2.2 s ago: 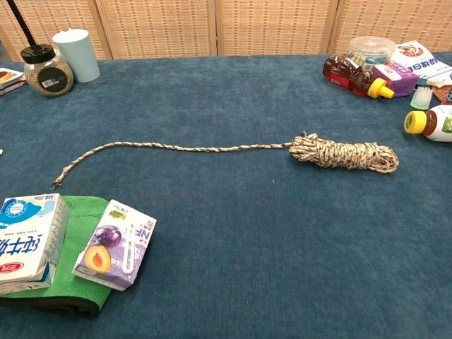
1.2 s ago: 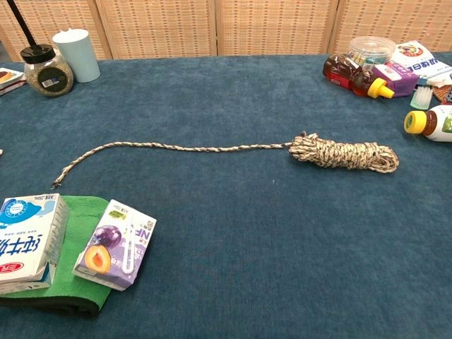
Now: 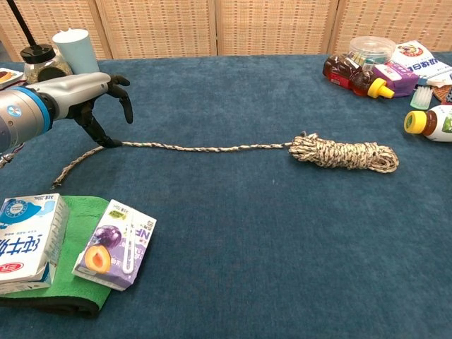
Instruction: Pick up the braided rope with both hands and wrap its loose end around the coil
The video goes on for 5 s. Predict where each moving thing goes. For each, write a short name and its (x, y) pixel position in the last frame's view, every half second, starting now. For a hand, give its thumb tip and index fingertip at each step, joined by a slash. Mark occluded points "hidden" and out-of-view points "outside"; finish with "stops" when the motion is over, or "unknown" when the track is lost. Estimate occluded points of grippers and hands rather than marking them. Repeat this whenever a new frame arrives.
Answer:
left robot hand: (120, 143)/(130, 122) (133, 143)/(141, 128) (141, 148)/(146, 136) (151, 148)/(155, 141) (152, 148)/(155, 142) (151, 148)/(154, 142) (148, 142)/(151, 135) (139, 123)/(141, 117) (143, 111)/(145, 106) (143, 108)/(145, 103) (143, 107)/(145, 102)
right robot hand: outside outside outside outside outside outside outside outside (439, 175)/(399, 90) (399, 178)/(365, 110) (372, 180)/(347, 128)

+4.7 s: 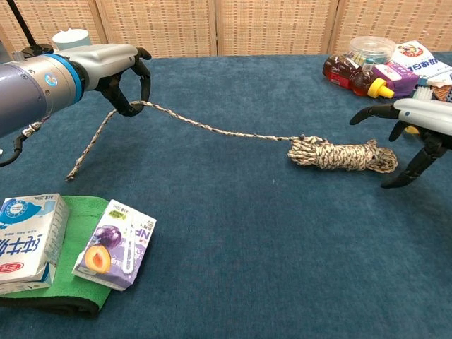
braided rope coil: (290, 147) (290, 147) (287, 141) (285, 131) (280, 106) (266, 80) (257, 93) (264, 105) (266, 117) (256, 139) (246, 141)
left robot hand: (142, 106)/(144, 101) (143, 108)/(145, 103) (142, 105)/(144, 100) (138, 100)/(140, 95) (148, 112)/(150, 107) (157, 106)/(160, 101) (181, 102)/(184, 97) (227, 58)/(230, 51) (268, 14)/(270, 8) (255, 17)/(257, 11) (244, 30)/(246, 23)
right robot hand: (382, 186)/(351, 124) (366, 176)/(345, 131) (354, 157)/(342, 139) (355, 146)/(343, 129) (334, 110)/(323, 85) (311, 75)/(309, 55) (308, 86)/(308, 68) (299, 112)/(296, 94) (289, 137)/(281, 119) (287, 164)/(274, 144) (278, 162)/(262, 138)

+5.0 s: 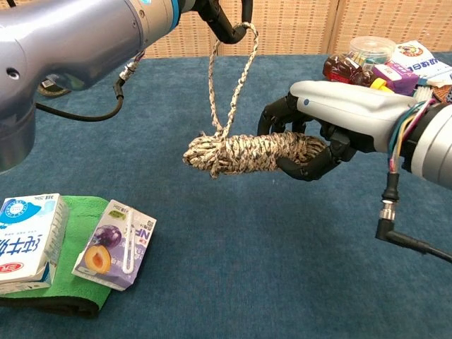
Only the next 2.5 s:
braided rope coil: (246, 141) (237, 124) (243, 94) (248, 67) (261, 46) (272, 42)
left robot hand: (244, 30)/(246, 23) (234, 46)/(236, 40) (215, 66)/(218, 59) (214, 81)/(218, 77) (213, 90)/(216, 85) (214, 89)/(218, 84)
right robot hand: (278, 162)/(262, 138) (268, 141)/(252, 114) (268, 106)/(254, 77) (272, 75)/(265, 47) (284, 46)/(284, 22) (294, 36)/(297, 13)

